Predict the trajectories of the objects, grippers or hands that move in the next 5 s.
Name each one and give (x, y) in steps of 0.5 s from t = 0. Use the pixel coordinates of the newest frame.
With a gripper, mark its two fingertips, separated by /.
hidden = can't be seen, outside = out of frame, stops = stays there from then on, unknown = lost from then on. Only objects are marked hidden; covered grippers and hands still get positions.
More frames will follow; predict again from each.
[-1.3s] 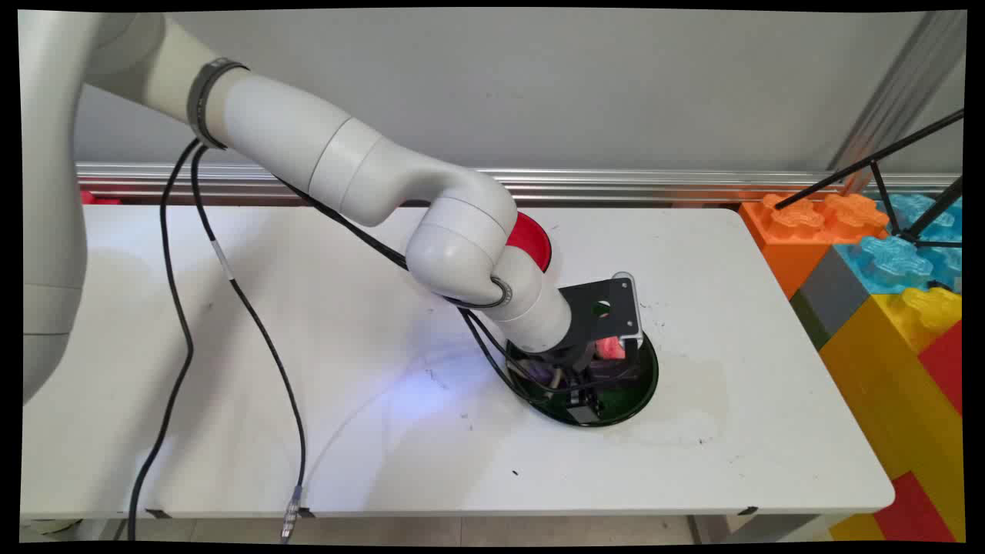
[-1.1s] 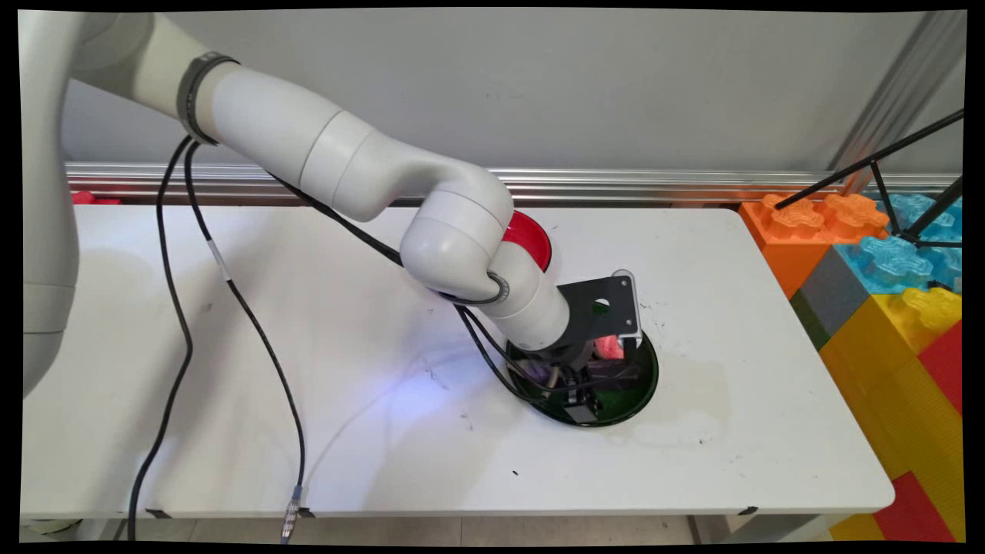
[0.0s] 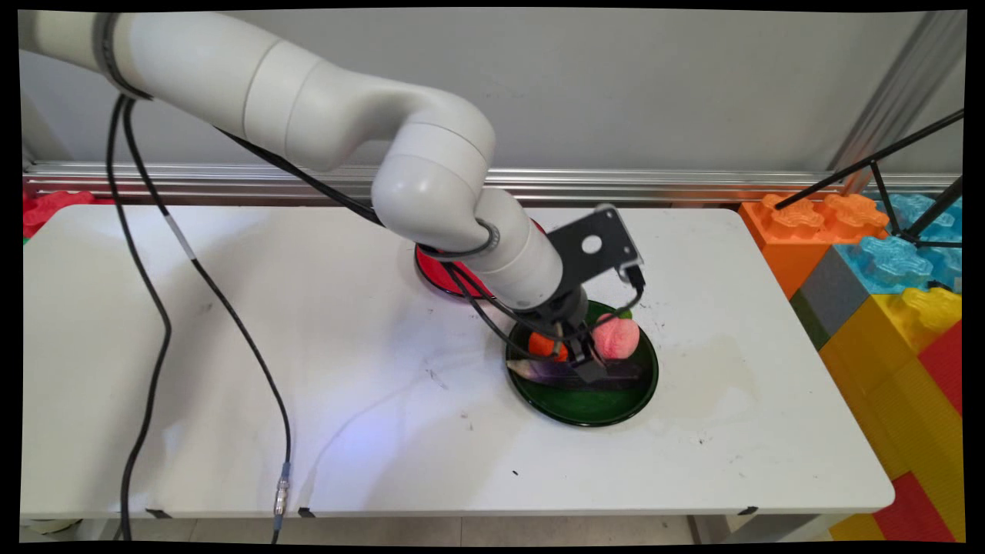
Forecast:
orange toy fruit: (549, 343) (549, 343) (549, 343) (549, 343) (549, 343) (549, 343) (548, 343) (550, 341) (556, 332) (563, 308) (532, 293)
black robot gripper: (596, 377)/(559, 337) (591, 364)/(545, 330) (586, 352)/(532, 325) (585, 350)/(528, 324) (583, 348)/(523, 323) (583, 349)/(521, 325) (572, 346)/(529, 331) (570, 342)/(534, 330) (576, 331)/(539, 320) (584, 302)/(549, 294) (552, 290)/(524, 277)

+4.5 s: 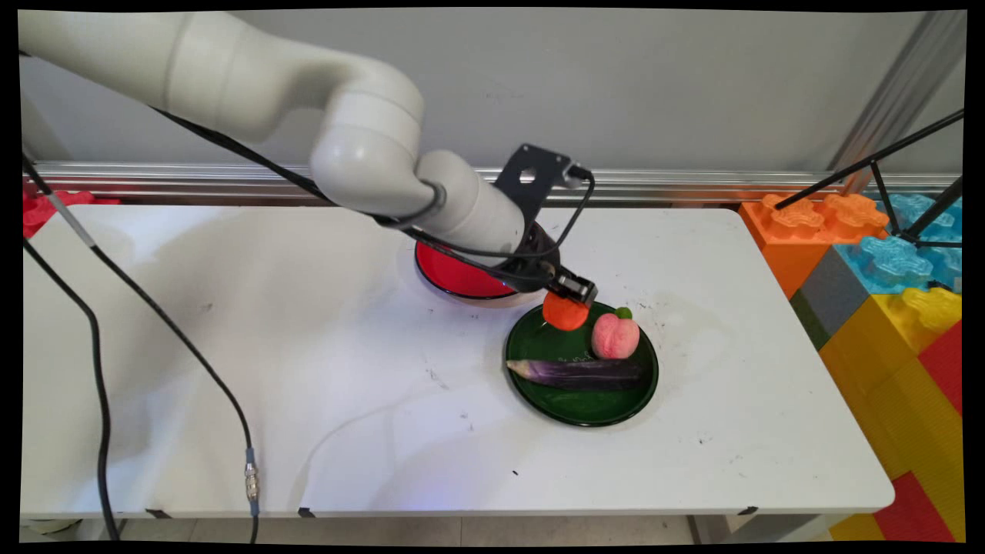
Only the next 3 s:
orange toy fruit: (565, 309) (534, 294) (489, 291) (434, 326) (405, 368) (390, 391) (375, 414)
black robot gripper: (586, 303)/(551, 295) (554, 291)/(526, 278) (505, 291)/(487, 272) (446, 330)/(441, 303) (412, 376)/(417, 344) (392, 402)/(404, 366) (372, 427)/(391, 388)

